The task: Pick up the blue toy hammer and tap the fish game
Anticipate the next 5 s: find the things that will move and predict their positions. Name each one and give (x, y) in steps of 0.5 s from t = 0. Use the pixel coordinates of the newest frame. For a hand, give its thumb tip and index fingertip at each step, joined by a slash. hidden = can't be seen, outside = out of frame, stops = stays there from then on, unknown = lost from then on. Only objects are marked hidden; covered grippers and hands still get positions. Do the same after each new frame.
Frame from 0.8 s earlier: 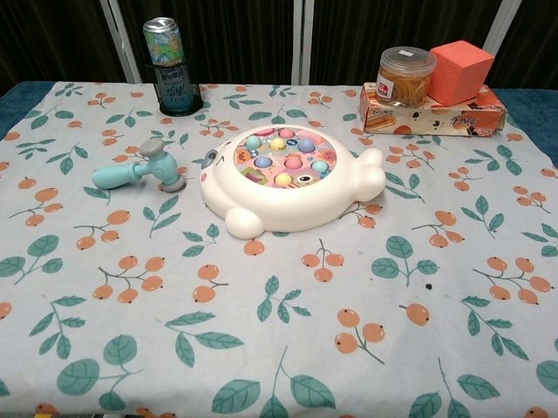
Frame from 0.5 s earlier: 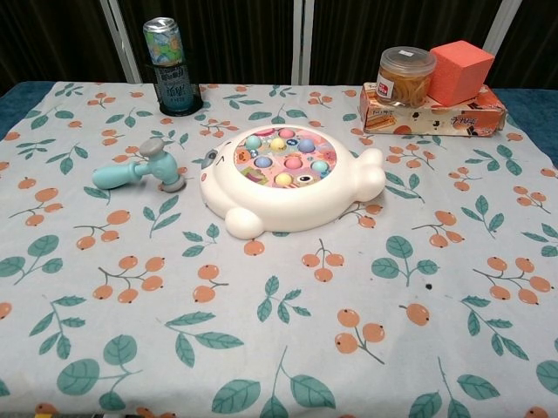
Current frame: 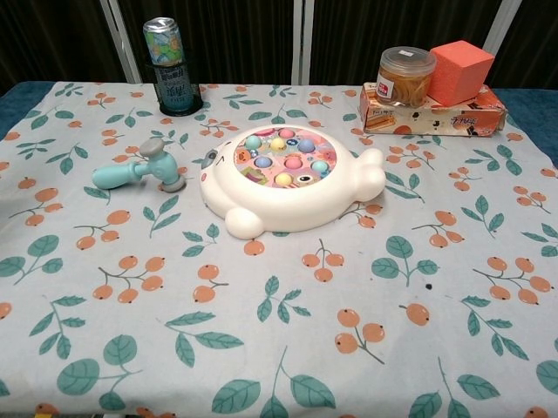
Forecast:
blue toy hammer: (143, 169) (143, 169) (143, 169) (143, 169) (143, 169) (143, 166) (139, 144) (161, 115) (198, 110) (230, 116) (221, 100)
five-fingered robot hand: outside (89, 156)/(122, 105) (118, 169)/(140, 125) (143, 179)/(156, 139) (146, 180)/(156, 142) (146, 174)/(155, 143) (141, 151)/(149, 121) (166, 122)/(175, 91) (205, 116)/(214, 88) (237, 122)/(247, 95) (229, 107)/(237, 82)

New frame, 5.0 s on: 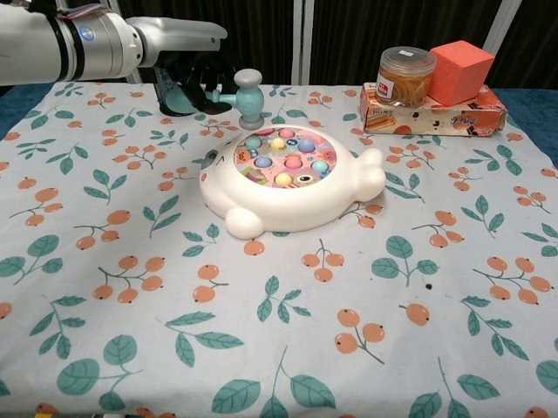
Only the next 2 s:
blue toy hammer: (221, 100) (221, 107) (163, 126) (145, 163) (139, 168)
five-fingered robot hand: (229, 107)/(237, 82) (230, 116)/(237, 89) (173, 134)/(177, 103) (151, 171)/(159, 140) (148, 178)/(154, 148)

